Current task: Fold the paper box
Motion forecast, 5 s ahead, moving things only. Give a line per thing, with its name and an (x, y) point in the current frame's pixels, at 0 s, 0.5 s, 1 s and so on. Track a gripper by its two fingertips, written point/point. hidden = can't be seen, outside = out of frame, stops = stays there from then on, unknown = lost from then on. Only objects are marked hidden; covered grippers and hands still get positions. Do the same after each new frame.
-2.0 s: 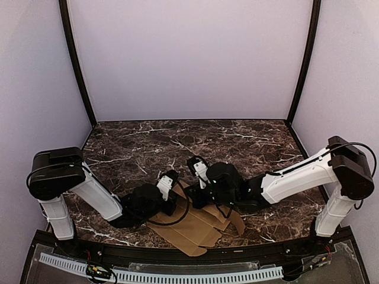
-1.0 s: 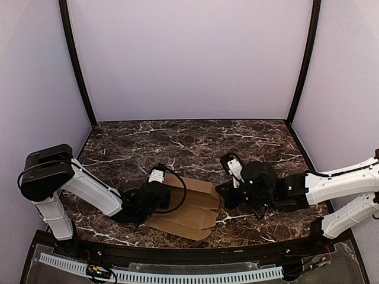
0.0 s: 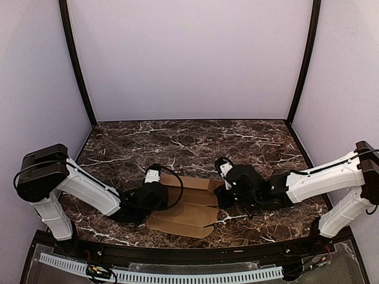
brown cardboard box: (185, 203) (184, 204) (183, 202) (181, 200) (180, 196) (178, 191) (177, 191) (177, 191) (176, 191) (174, 194) (170, 200)
robot's left gripper: (162, 187)/(162, 187) (163, 188)/(163, 188) (167, 190)/(167, 190) (162, 191)/(162, 191) (157, 191)/(158, 191) (161, 189)/(161, 189) (162, 189)/(162, 189) (161, 187)/(161, 187) (158, 185)/(159, 185) (156, 180)/(156, 180) (154, 179)/(154, 180)
robot's right gripper: (216, 191)/(216, 191) (206, 189)/(206, 188) (203, 187)/(203, 187) (213, 185)/(213, 185) (222, 193)/(222, 193) (214, 189)/(214, 189) (202, 181)/(202, 181) (195, 182)/(195, 182) (197, 188)/(197, 188) (216, 190)/(216, 190) (235, 201)/(239, 197)

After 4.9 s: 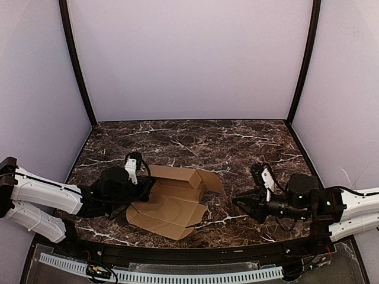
brown cardboard box: (171, 198) (170, 206) (168, 207) (166, 207) (164, 207) (162, 206) (161, 201) stops
robot's left gripper: (154, 179)/(154, 180) (159, 182)/(159, 182) (160, 183)/(160, 183) (159, 181)/(159, 181) (156, 180)/(157, 181) (152, 180)/(152, 180) (145, 180)/(145, 180) (142, 178)/(143, 178) stops
robot's right gripper: (233, 200)/(236, 196) (226, 206)/(233, 194) (214, 216)/(218, 203) (206, 219)/(210, 205) (200, 223)/(205, 210) (196, 224)/(202, 210) (190, 219)/(200, 208) (188, 211)/(201, 204) (193, 216)/(206, 208) (201, 214)/(212, 203) (213, 203)/(220, 191)

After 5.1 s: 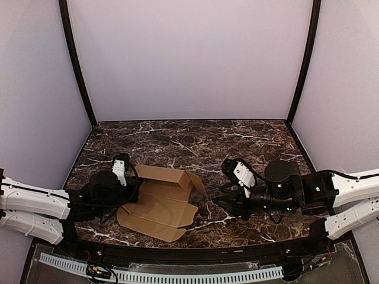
brown cardboard box: (159, 199) (160, 201) (159, 202) (158, 201) (157, 198) (157, 197) (157, 195) (159, 194) (163, 196) (172, 200) (178, 205)
robot's left gripper: (141, 178)/(142, 178) (144, 178)/(144, 178) (144, 178)/(144, 178) (144, 178)/(144, 178) (141, 179)/(141, 179) (140, 181)/(140, 181) (139, 182)/(139, 182) (139, 185)/(140, 185) (140, 188)/(147, 187) (143, 191)/(153, 191) (146, 183)/(156, 186)
robot's right gripper: (213, 200)/(219, 189) (205, 201)/(210, 190) (198, 206)/(202, 195) (190, 205)/(194, 194) (180, 196)/(192, 183) (174, 182)/(187, 172) (174, 177)/(184, 171) (181, 171)/(182, 170) (181, 171)/(182, 170) (185, 170)/(186, 170) (188, 180)/(188, 179)

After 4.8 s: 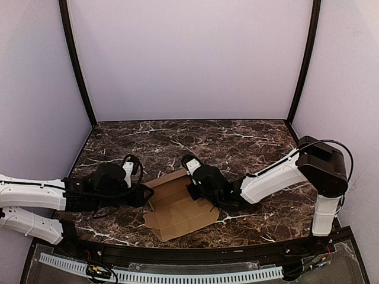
brown cardboard box: (179, 204) (178, 208) (176, 212) stops
robot's left gripper: (143, 190)/(154, 192) (151, 179)/(159, 182) (160, 179)/(166, 182) (170, 183)/(175, 185) (172, 182)/(177, 184) (175, 183)/(179, 184) stops
robot's right gripper: (190, 177)/(190, 176) (183, 179)/(183, 179) (173, 180)/(173, 180) (172, 187)/(174, 183) (178, 196)/(182, 189) (178, 186)/(179, 184) (176, 186)/(178, 183) (177, 189)/(180, 185) (177, 186)/(178, 184) (177, 186)/(178, 185) (178, 191)/(183, 187)

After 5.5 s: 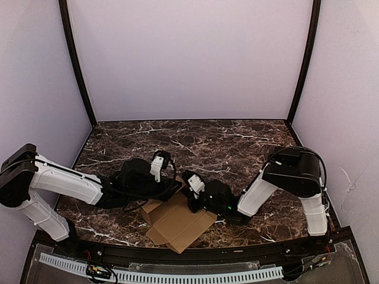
brown cardboard box: (177, 214) (174, 213) (173, 213) (173, 213) (173, 213) (171, 213) (170, 211) (168, 209) (166, 201) (171, 176) (189, 158)
robot's left gripper: (176, 183)/(181, 184) (169, 181)/(177, 183) (150, 178)/(161, 182) (147, 180)/(160, 185) (152, 184)/(164, 188) (151, 188)/(163, 192) (150, 190)/(162, 192) (150, 192)/(161, 194) (143, 186)/(154, 187) (127, 167)/(138, 169) (121, 163)/(132, 165)
robot's right gripper: (182, 189)/(182, 189) (179, 191)/(183, 187) (183, 197)/(192, 186) (206, 215)/(218, 207) (207, 234)/(219, 234) (197, 228)/(209, 230) (195, 221)/(202, 224) (194, 214)/(198, 216) (193, 205)/(193, 205) (193, 167)/(193, 167) (205, 138)/(205, 138)

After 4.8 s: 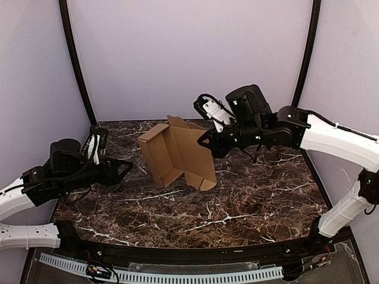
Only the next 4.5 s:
brown cardboard box: (176, 154) (212, 167) (205, 178) (204, 177) (204, 177) (204, 177) (205, 177) (206, 180) (200, 182) (199, 182)
robot's left gripper: (121, 163)/(132, 164) (124, 164)/(135, 166) (128, 166)/(140, 169) (137, 178)/(149, 182) (158, 183)/(169, 189) (167, 174)/(177, 182) (175, 170)/(179, 173) (176, 172)/(176, 172) (170, 174)/(170, 174) (168, 175)/(169, 175)
robot's right gripper: (199, 142)/(199, 142) (217, 148)/(217, 148) (199, 165)/(199, 164) (199, 170)/(197, 152) (237, 172)/(245, 149) (240, 176)/(253, 159) (238, 170)/(250, 157) (236, 170)/(246, 156) (231, 169)/(236, 157) (229, 172)/(231, 165)

